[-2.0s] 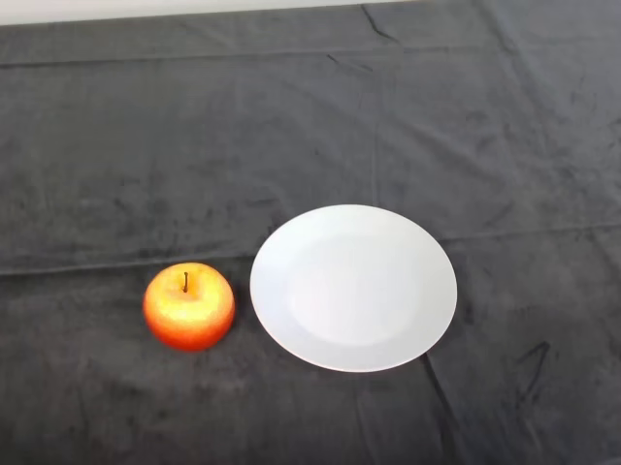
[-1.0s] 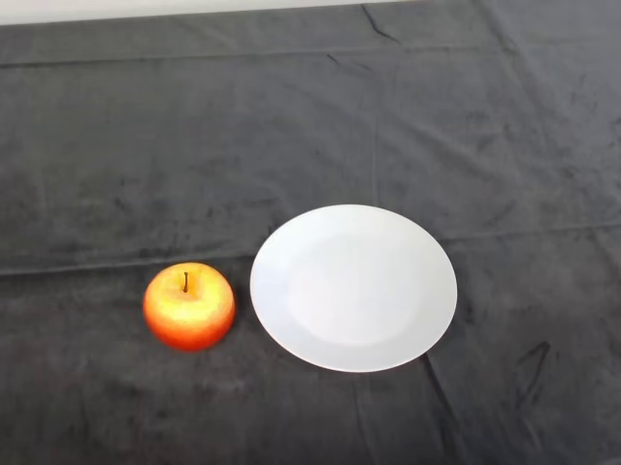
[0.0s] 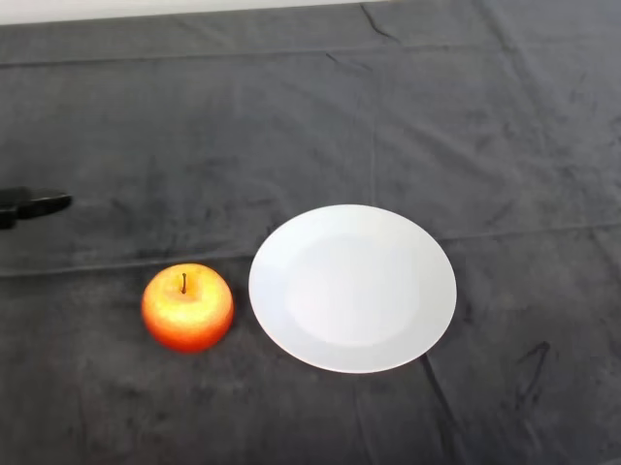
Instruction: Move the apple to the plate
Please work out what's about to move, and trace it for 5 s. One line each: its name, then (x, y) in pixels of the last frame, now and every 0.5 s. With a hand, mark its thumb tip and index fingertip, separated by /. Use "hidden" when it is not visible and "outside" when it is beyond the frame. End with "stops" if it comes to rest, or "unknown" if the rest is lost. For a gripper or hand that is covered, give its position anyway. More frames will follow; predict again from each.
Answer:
red and yellow apple: (188, 306) (188, 306) (188, 306) (198, 309) (213, 316) (202, 300) (218, 274) (287, 270) (301, 289) (307, 273) (306, 225)
black robot hand: (71, 200)/(0, 48) (155, 272)/(55, 82) (214, 307)/(150, 121) (249, 349)/(215, 163) (246, 389)/(232, 207) (238, 353)/(251, 264) (261, 326)/(268, 235) (325, 324)/(338, 223) (332, 343)/(355, 246) (334, 341)/(346, 192) (281, 323)/(269, 131)

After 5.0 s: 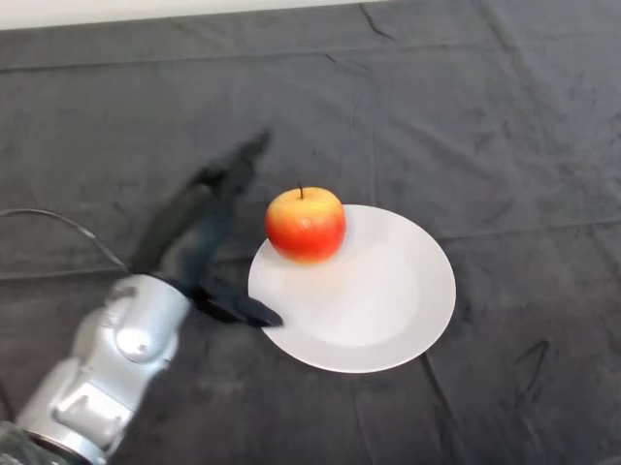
red and yellow apple: (306, 225) (321, 269) (305, 287) (330, 269) (315, 285) (309, 273) (327, 286) (317, 278) (318, 277) (323, 286) (313, 278)
black robot hand: (281, 323)/(269, 131) (219, 245)/(125, 33) (37, 150)/(0, 10) outside outside outside outside outside outside outside outside

